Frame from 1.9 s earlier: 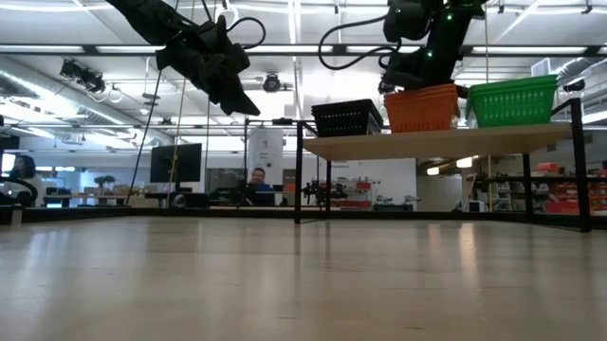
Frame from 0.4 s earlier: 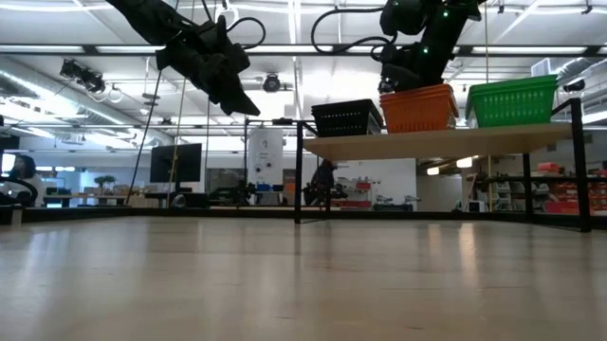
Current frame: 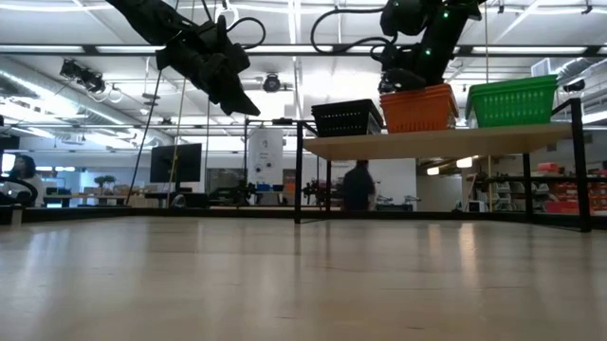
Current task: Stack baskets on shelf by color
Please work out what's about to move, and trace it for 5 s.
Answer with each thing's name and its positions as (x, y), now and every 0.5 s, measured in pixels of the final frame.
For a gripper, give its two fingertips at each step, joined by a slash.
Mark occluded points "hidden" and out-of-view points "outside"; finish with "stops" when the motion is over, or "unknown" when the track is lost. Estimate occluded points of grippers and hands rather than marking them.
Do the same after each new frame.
robot's left gripper: (259, 114)/(259, 113) (259, 114)/(258, 114) (258, 115)/(258, 114) (258, 115)/(258, 114) (258, 115)/(258, 114) (258, 115)/(258, 114) (263, 98)/(263, 98) (259, 55)/(259, 55) (220, 55)/(220, 55) (208, 71)/(208, 71) (204, 74)/(204, 74)
robot's right gripper: (399, 129)/(405, 129) (403, 130)/(409, 128) (404, 130)/(408, 127) (400, 127)/(403, 125) (400, 127)/(401, 124) (399, 126)/(402, 123) (397, 83)/(402, 85) (401, 10)/(399, 23) (427, 18)/(426, 19) outside outside

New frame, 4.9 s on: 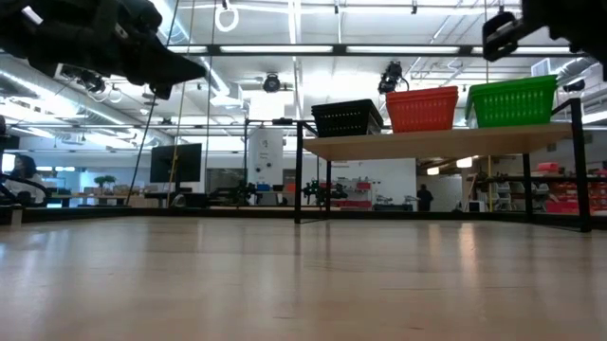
robot's left gripper: (205, 73)/(205, 73) (188, 82)/(188, 82) (183, 101)/(183, 101) (180, 111)/(180, 111) (173, 127)/(173, 127) (179, 98)/(179, 98) stops
robot's right gripper: outside outside (566, 1)/(565, 1) (575, 19)/(573, 20) (556, 29)/(552, 31) (550, 31)/(547, 33) stops

